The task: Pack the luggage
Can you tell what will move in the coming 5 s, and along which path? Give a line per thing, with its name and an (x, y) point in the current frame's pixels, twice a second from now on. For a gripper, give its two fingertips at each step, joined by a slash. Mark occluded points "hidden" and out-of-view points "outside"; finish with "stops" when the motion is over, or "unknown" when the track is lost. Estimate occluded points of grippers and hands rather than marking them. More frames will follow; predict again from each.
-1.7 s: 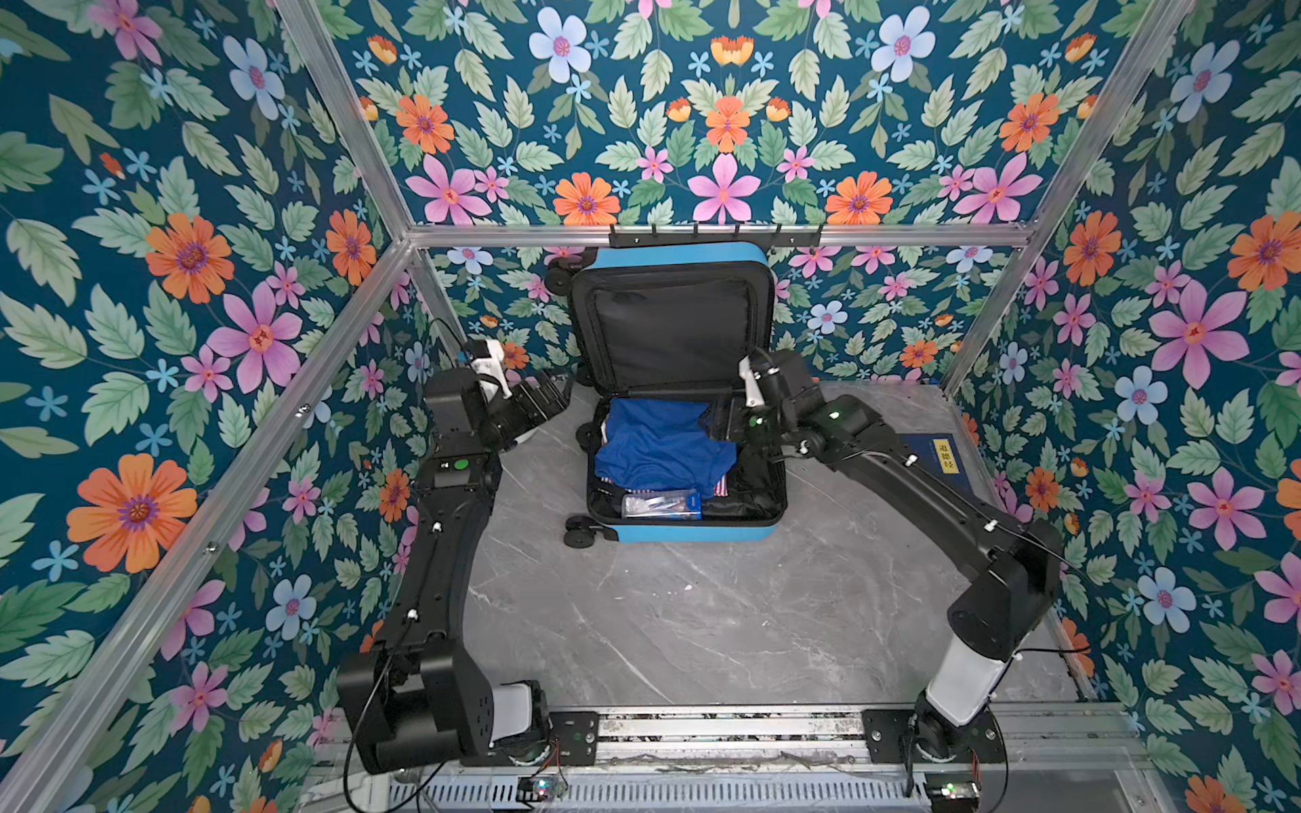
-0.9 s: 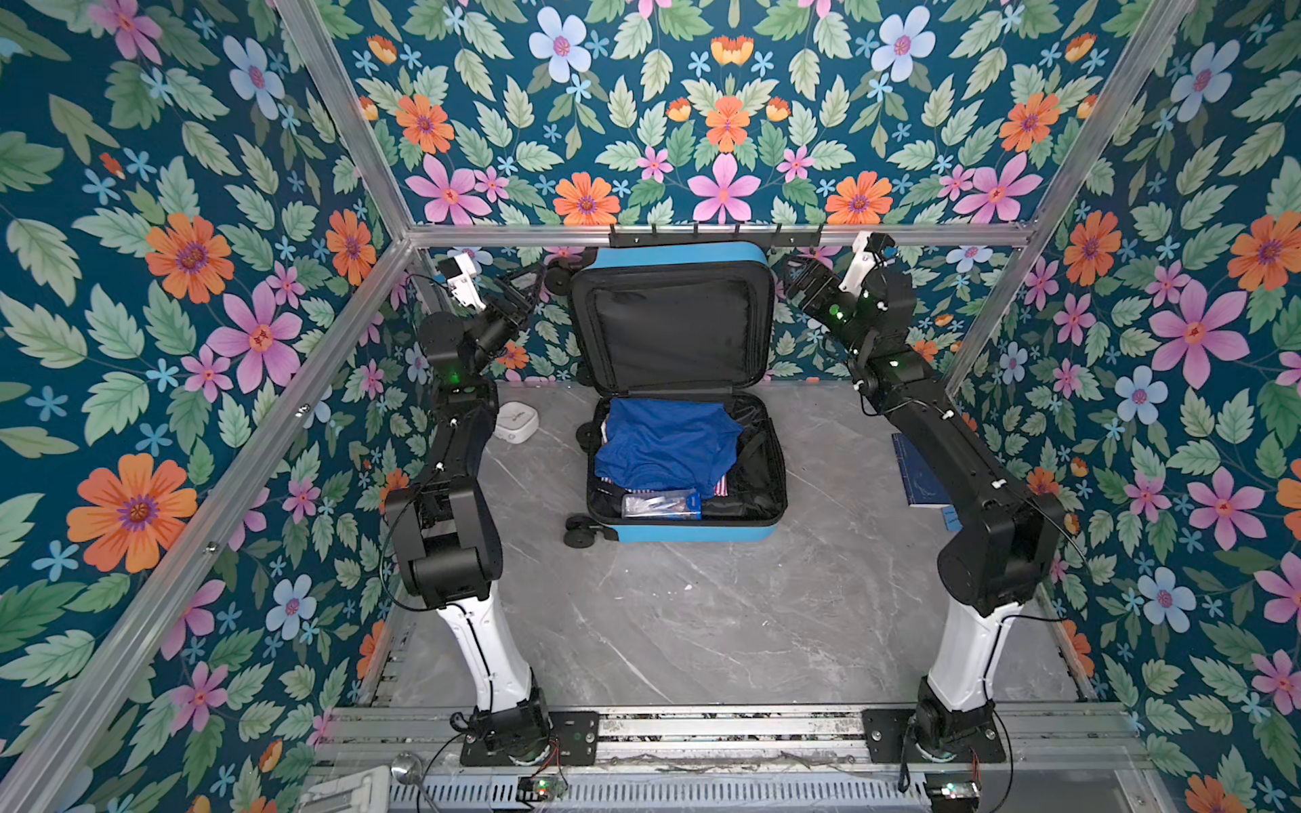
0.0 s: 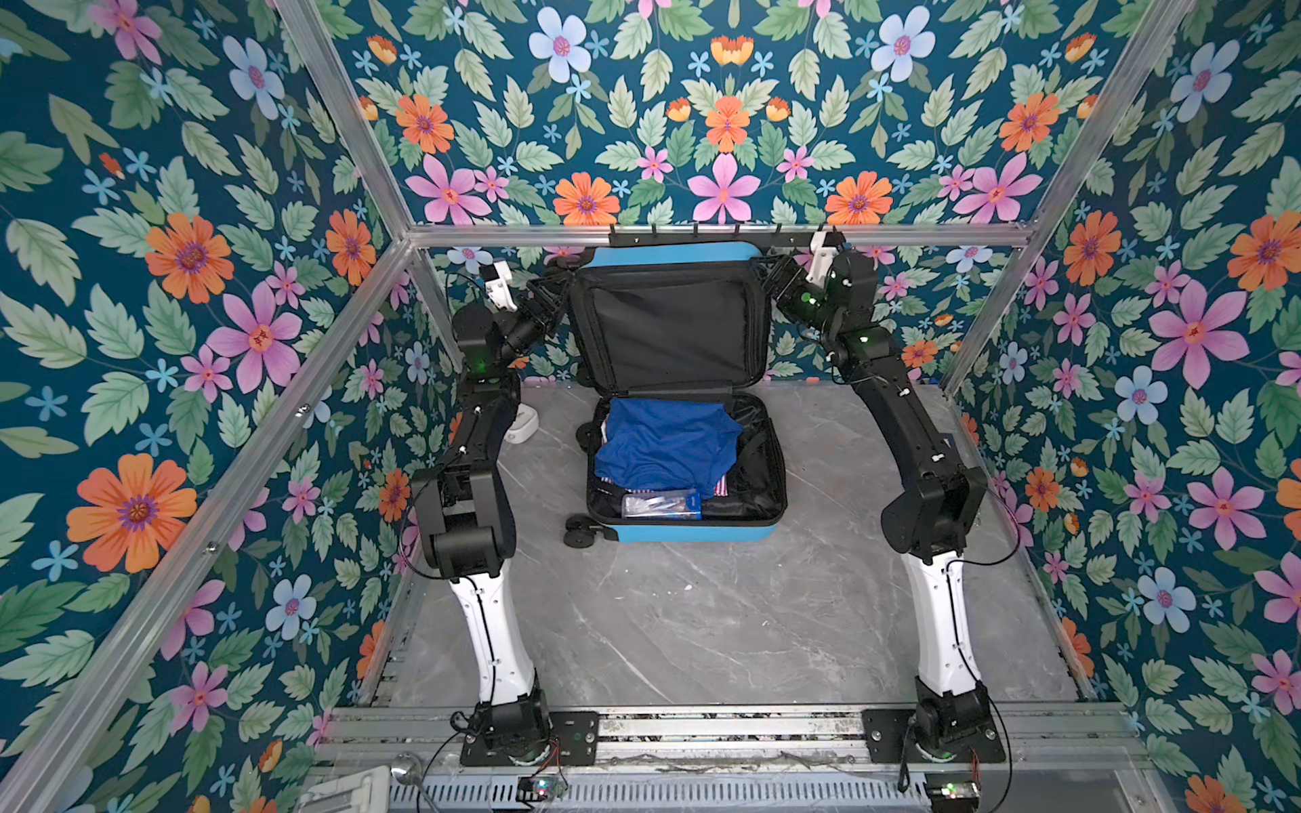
blue hard-shell suitcase: (677, 396) (677, 406) (675, 430) (673, 446) (673, 447) (673, 447) (675, 447) (709, 455) (740, 455) stops
robot's left gripper: (566, 294)/(570, 272) (565, 317)/(569, 296) (569, 393)/(574, 374) (593, 506)/(605, 484) (559, 475)/(590, 459) (528, 479)/(558, 466) (555, 476)/(579, 468) (630, 511)/(653, 511) (716, 536)/(742, 544) (608, 451)/(647, 451) (586, 467)/(615, 459)
robot's right gripper: (750, 260)/(769, 281) (753, 284)/(773, 303) (756, 354)/(778, 370) (761, 445)/(784, 459) (785, 446)/(815, 459) (790, 496)/(819, 508) (787, 519)/(816, 532) (795, 523)/(824, 536) (840, 529)/(869, 549) (832, 508)/(864, 530) (830, 481)/(858, 502)

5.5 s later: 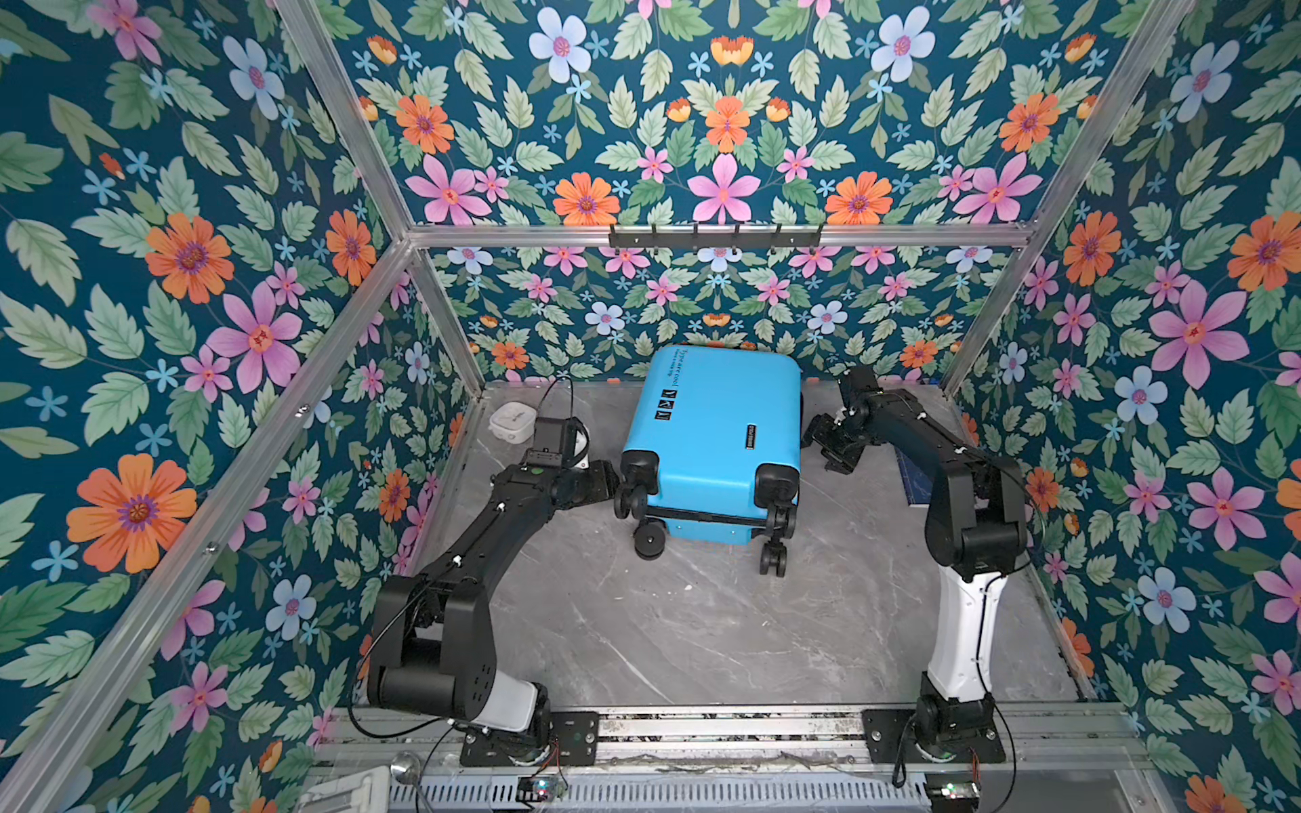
robot's left gripper: (596, 488)/(622, 482) (604, 494)/(632, 488) (616, 469)/(643, 463) (587, 507)/(617, 497) (587, 558)/(614, 547) (635, 570)/(656, 571) (639, 546)/(660, 551) (655, 539)/(668, 543) (658, 527)/(669, 531) (668, 522)/(675, 524) (668, 521)/(668, 521)
robot's right gripper: (798, 445)/(824, 463) (785, 430)/(812, 448) (840, 444)/(869, 469) (821, 447)/(858, 462) (794, 479)/(833, 476) (796, 473)/(811, 472) stops

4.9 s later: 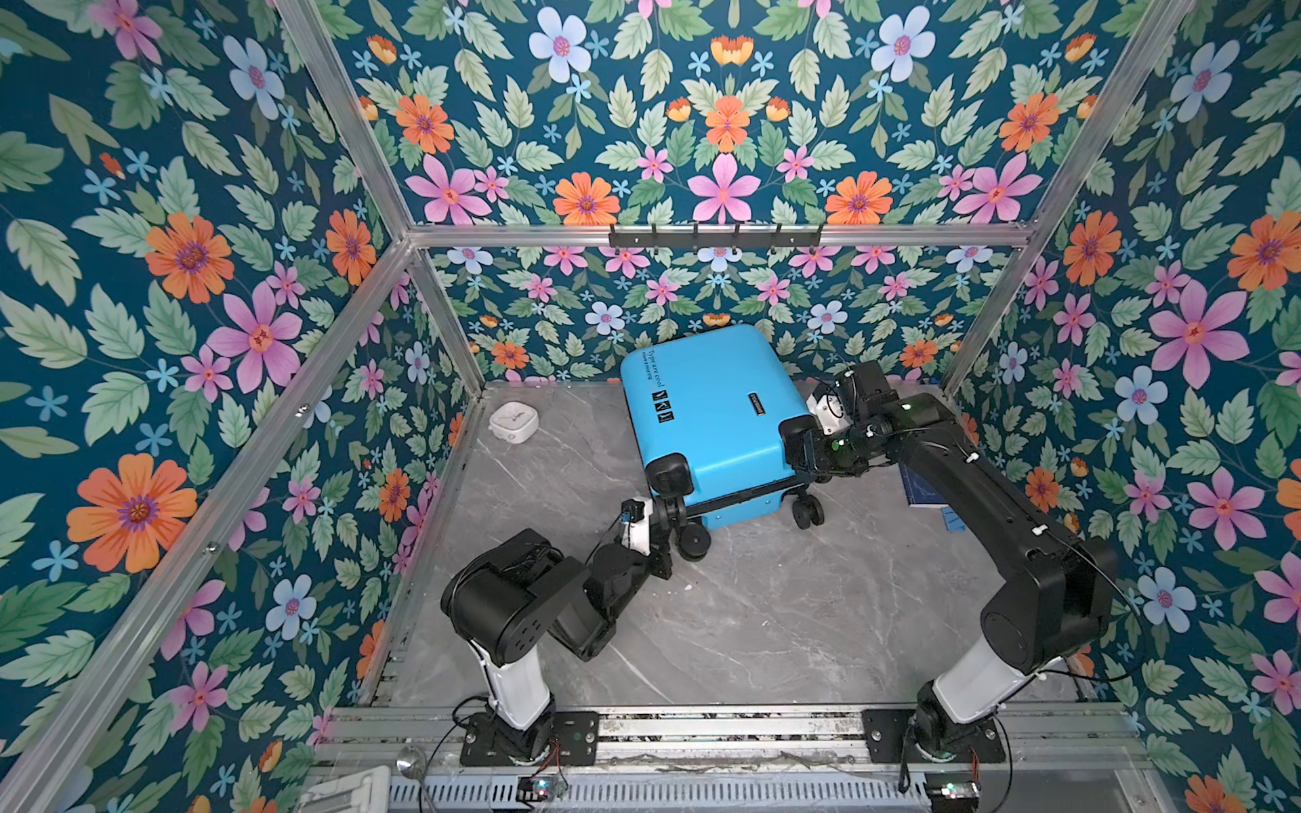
robot's left gripper: (669, 521)/(670, 521) (662, 531)/(663, 532) (662, 537)/(662, 537) (673, 533)/(674, 533) (742, 535)/(747, 538) (622, 475)/(676, 484) (623, 474)/(669, 477) (637, 500)/(677, 495) (666, 501)/(703, 498) (670, 500)/(687, 497) (669, 495)/(688, 492)
robot's right gripper: (795, 465)/(812, 466) (788, 477)/(805, 480) (782, 484)/(800, 489) (783, 480)/(801, 485) (759, 484)/(776, 492) (772, 474)/(789, 481) (787, 470)/(804, 476) (789, 470)/(820, 479) (797, 497)/(836, 502) (785, 485)/(826, 486) (797, 473)/(812, 473)

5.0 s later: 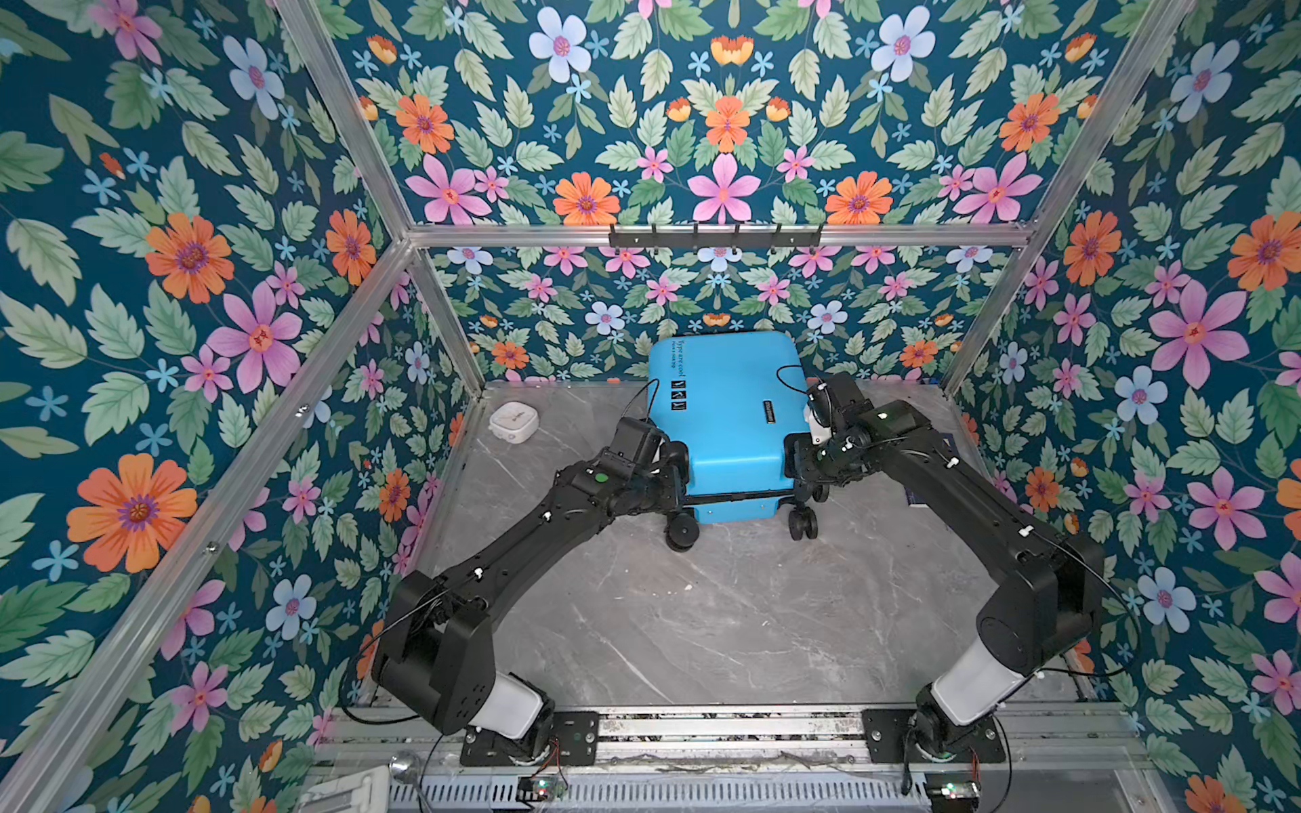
robot's left gripper: (669, 495)/(688, 492) (650, 489)/(678, 488) (589, 479)/(642, 487) (613, 538)/(644, 544) (638, 527)/(655, 531) (653, 512)/(665, 515) (652, 504)/(662, 506) (653, 495)/(660, 496) (657, 495)/(658, 495) stops

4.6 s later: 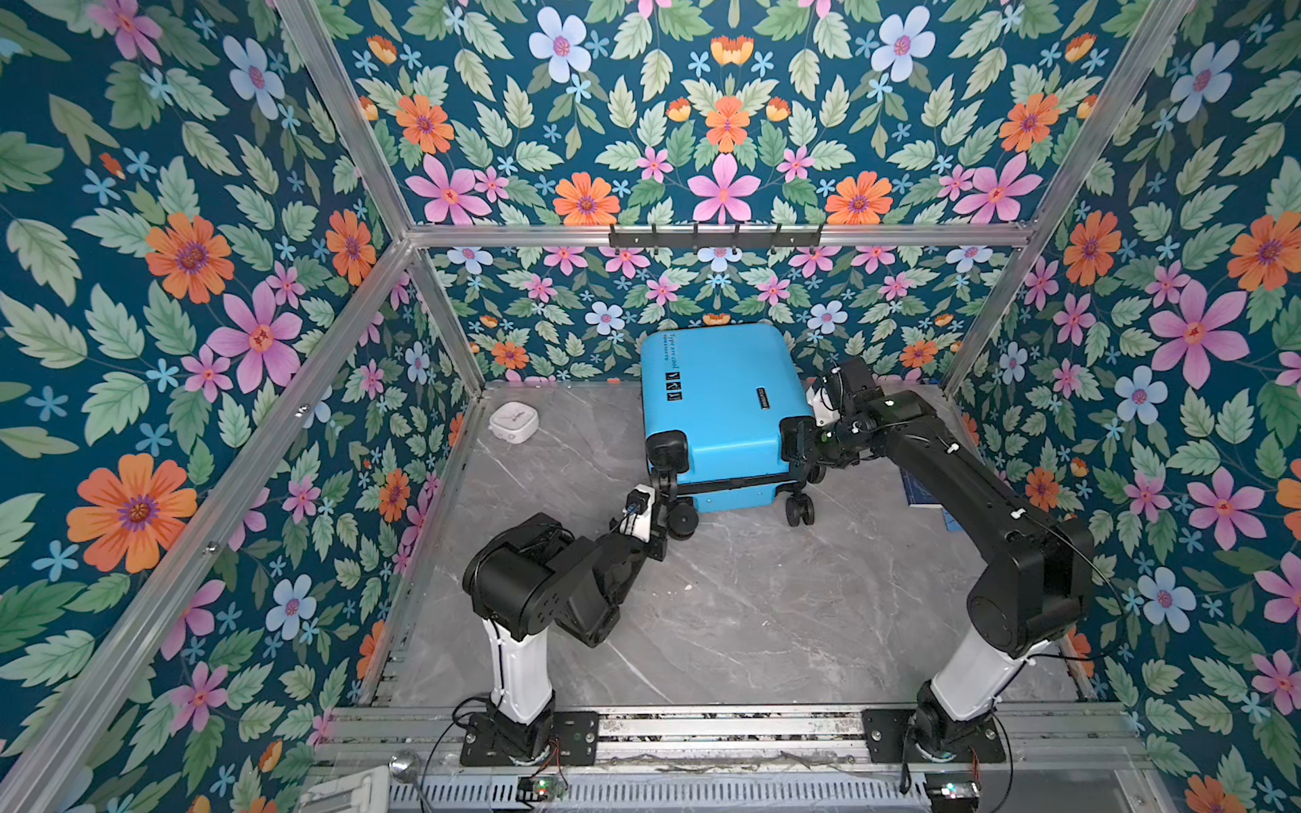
robot's left gripper: (660, 501)/(660, 501) (668, 502)/(668, 502) (697, 501)/(697, 501) (648, 513)/(677, 524) (635, 502)/(656, 508) (642, 494)/(659, 499) (648, 494)/(658, 497) (653, 495)/(653, 495) (652, 501)/(653, 501) (662, 502)/(662, 502) (675, 506)/(675, 506)

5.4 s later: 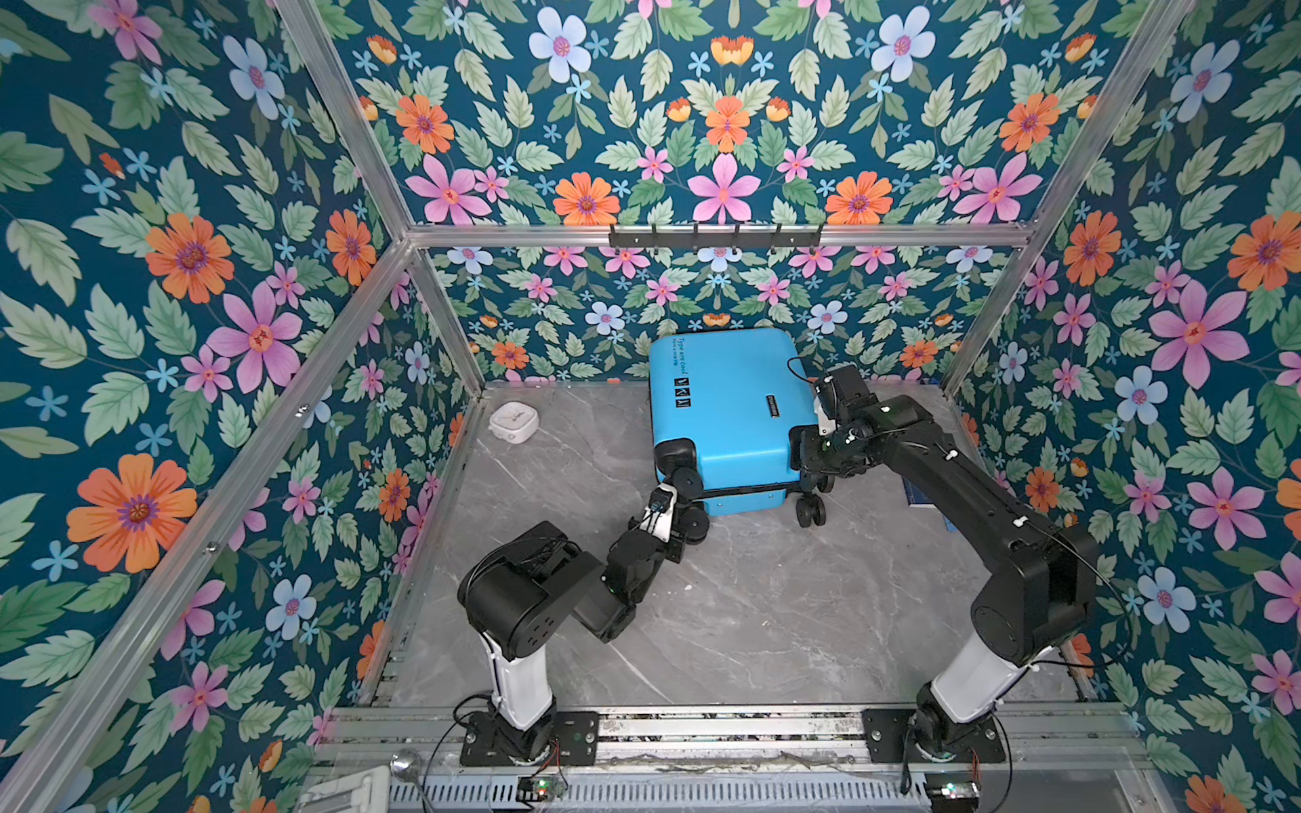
blue hard-shell suitcase: (732, 425) (725, 426) (712, 435) (699, 438) (697, 439) (699, 439) (699, 439) (697, 441) (691, 441) (695, 441) (722, 445)
robot's left gripper: (682, 505)/(682, 505) (703, 510)/(703, 511) (714, 525)/(715, 525) (774, 546)/(774, 546) (736, 494)/(764, 512) (595, 464)/(645, 466) (592, 502)/(644, 505) (611, 505)/(651, 509) (625, 506)/(645, 506) (634, 499)/(655, 496) (646, 501)/(667, 500)
robot's right gripper: (797, 465)/(816, 466) (800, 466)/(819, 467) (774, 478)/(792, 481) (752, 483)/(769, 487) (755, 477)/(784, 483) (767, 472)/(803, 478) (745, 499)/(785, 501) (723, 525)/(758, 525) (736, 500)/(770, 502) (738, 507)/(767, 508) (699, 531)/(735, 529)

